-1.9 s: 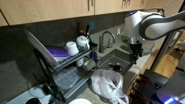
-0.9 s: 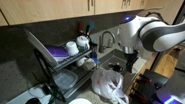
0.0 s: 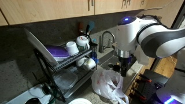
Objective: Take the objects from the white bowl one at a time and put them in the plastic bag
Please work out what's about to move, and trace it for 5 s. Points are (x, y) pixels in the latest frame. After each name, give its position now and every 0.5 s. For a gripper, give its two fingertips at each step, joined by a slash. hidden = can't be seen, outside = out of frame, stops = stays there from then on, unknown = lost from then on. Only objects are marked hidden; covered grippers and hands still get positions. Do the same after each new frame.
gripper: (124, 66)/(123, 76) (120, 69)/(119, 80) (104, 77)/(104, 89) (92, 87)/(93, 101) (88, 93)/outside (88, 96)/outside (85, 101)/outside outside outside outside outside

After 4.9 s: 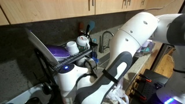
gripper: outside outside outside outside outside outside outside outside outside outside (113, 103)/(113, 103)

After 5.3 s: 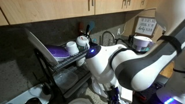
gripper: (117, 102)/(117, 103) (118, 102)/(118, 102) (116, 99)/(116, 99) (119, 98)/(119, 99) (129, 97)/(129, 97) (133, 94)/(133, 94) (129, 94)/(129, 95) (122, 96)/(122, 96) (117, 96)/(116, 96) (114, 95)/(114, 95) (113, 93)/(113, 93)

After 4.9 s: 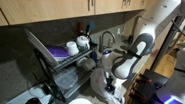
gripper: (113, 93)/(113, 93) (112, 92)/(112, 92) (110, 92)/(110, 93) (112, 90)/(107, 94) (116, 88)/(109, 96) (111, 90)/(105, 99) (102, 95)/outside (93, 100)/outside (87, 101)/outside (83, 102)/outside outside

